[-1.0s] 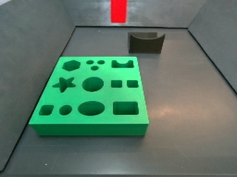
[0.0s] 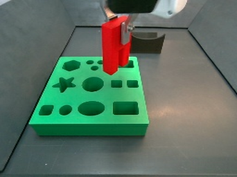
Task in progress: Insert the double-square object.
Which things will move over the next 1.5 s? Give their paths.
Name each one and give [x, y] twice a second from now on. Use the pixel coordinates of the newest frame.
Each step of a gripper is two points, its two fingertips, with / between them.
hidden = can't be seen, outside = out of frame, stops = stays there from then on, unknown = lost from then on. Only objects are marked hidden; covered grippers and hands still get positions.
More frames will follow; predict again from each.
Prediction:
red double-square peg: [116, 44] [118, 55] [123, 61] [131, 65]
robot gripper: [126, 43]/[114, 38] [125, 55]/[116, 49] [127, 63]/[123, 57] [134, 67]/[132, 61]

